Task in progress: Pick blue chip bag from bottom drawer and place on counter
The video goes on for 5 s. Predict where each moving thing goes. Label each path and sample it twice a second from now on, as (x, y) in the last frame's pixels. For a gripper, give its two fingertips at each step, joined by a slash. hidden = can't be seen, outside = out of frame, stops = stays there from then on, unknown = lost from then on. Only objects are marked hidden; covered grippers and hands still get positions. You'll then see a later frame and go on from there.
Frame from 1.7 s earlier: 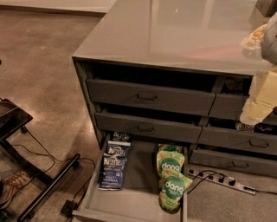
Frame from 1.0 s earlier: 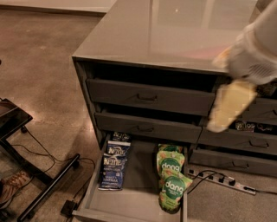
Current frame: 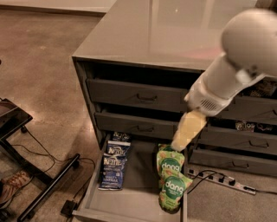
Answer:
robot gripper with yellow fingers: (176, 148)/(186, 99) (169, 155)/(180, 108) (161, 163)/(175, 118) (150, 171)/(165, 132) (138, 178)/(157, 142) (132, 178)/(153, 144) (127, 179)/(149, 149) (119, 181)/(143, 156) (113, 179)/(140, 157) (110, 174)/(137, 156) (106, 170)/(134, 155)

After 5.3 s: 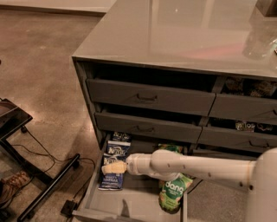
robot gripper with yellow fingers: (103, 170)/(133, 158) (102, 168)/(133, 159) (102, 167)/(133, 159) (103, 167)/(134, 160) (104, 168)/(135, 162) (105, 169)/(136, 163) (104, 168)/(135, 163) (101, 169)/(132, 165) (99, 171)/(129, 166) (97, 172)/(128, 168) (99, 170)/(129, 167)

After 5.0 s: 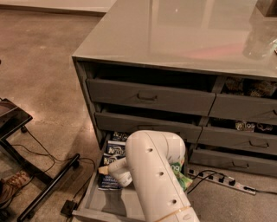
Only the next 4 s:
blue Kettle chip bag: (113, 172) (113, 172) (113, 172) (113, 172) (115, 171) (118, 171) (122, 170) (125, 169) (130, 170)
robot gripper with yellow fingers: (99, 170)/(129, 167) (102, 169)/(130, 167) (103, 168)/(129, 167) (109, 168)/(122, 167) (114, 167)/(121, 166) (118, 166)/(124, 165) (122, 164)/(128, 163) (126, 163)/(132, 162) (132, 163)/(138, 161)

